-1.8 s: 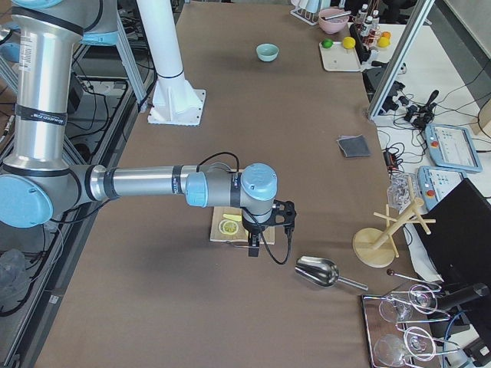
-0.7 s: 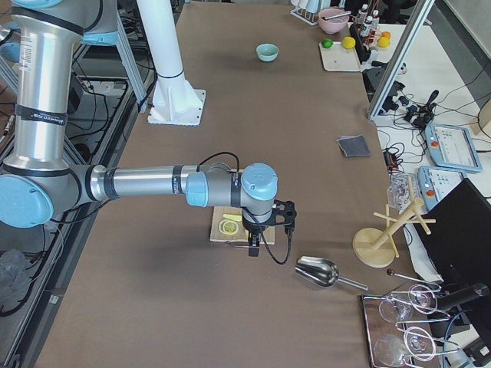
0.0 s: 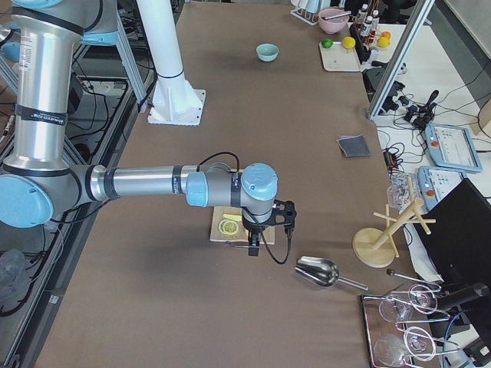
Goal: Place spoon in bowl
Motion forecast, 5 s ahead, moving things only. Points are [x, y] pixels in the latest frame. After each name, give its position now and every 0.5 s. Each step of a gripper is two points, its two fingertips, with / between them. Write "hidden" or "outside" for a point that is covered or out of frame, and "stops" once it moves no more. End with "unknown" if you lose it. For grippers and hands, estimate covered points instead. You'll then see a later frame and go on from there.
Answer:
light green bowl: [267, 52] [267, 52] [267, 52] [267, 52] [267, 52] [267, 52] [267, 52] [266, 52] [265, 53] [266, 60] [264, 71]
robot's left gripper: outside outside outside outside [277, 12]/[273, 17] [272, 32]/[269, 37] [270, 40]/[267, 46] [268, 45]/[264, 50] [266, 49]/[266, 49] [270, 50]/[270, 50] [261, 73]/[261, 73]
robot's right gripper: [255, 225]/[253, 251] [256, 223]/[255, 250] [260, 219]/[260, 246] [263, 214]/[263, 240] [264, 200]/[267, 225] [266, 193]/[268, 218] [266, 192]/[269, 217] [265, 192]/[268, 216] [264, 190]/[267, 214] [266, 177]/[268, 200] [260, 169]/[261, 190]

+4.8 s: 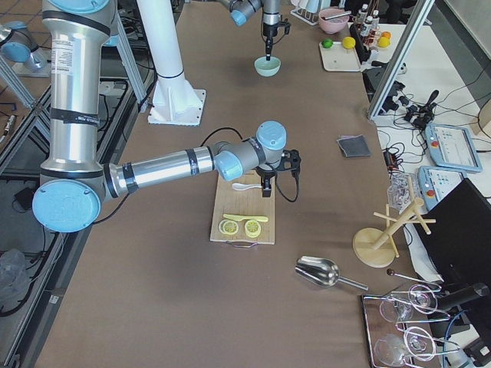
light green bowl: [267, 66] [261, 78] [255, 91] [250, 100] stops
white spoon: [247, 186] [247, 186] [247, 186] [247, 186] [248, 183] [248, 180] [249, 165] [251, 119] [253, 103] stops
robot's left gripper: [267, 62]/[267, 62] [256, 83]/[256, 84] [253, 91]/[253, 91] [250, 93]/[250, 94] [250, 93]/[249, 97] [250, 90]/[248, 99] [252, 83]/[249, 92] [267, 58]/[262, 67] [276, 40]/[271, 48] [278, 35]/[273, 44] [283, 23]/[276, 31]
robot's right gripper: [263, 172]/[264, 193] [255, 170]/[257, 189] [250, 174]/[253, 192] [251, 179]/[253, 195] [251, 181]/[252, 187] [252, 181]/[252, 182] [258, 159]/[258, 160] [257, 118]/[257, 119] [253, 98]/[252, 99] [256, 96]/[255, 99] [268, 104]/[264, 117]

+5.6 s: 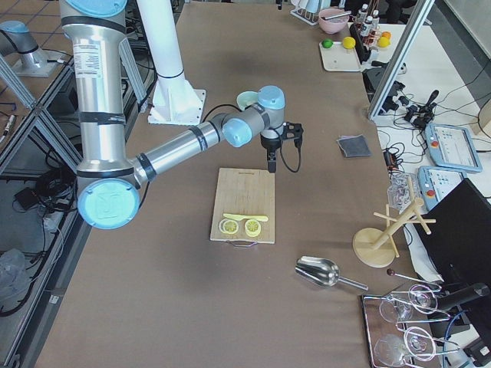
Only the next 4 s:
robot's left gripper: [283, 0]/[278, 7] outside/[271, 2] outside/[268, 3] outside/[266, 3] outside/[267, 0] outside outside outside outside
robot's right gripper: [272, 167]/[274, 187] [273, 220]/[276, 246] [271, 226]/[274, 253] [269, 222]/[272, 249] [263, 226]/[266, 252] [261, 230]/[263, 256] [261, 231]/[263, 257] [262, 225]/[266, 251] [261, 224]/[265, 249]

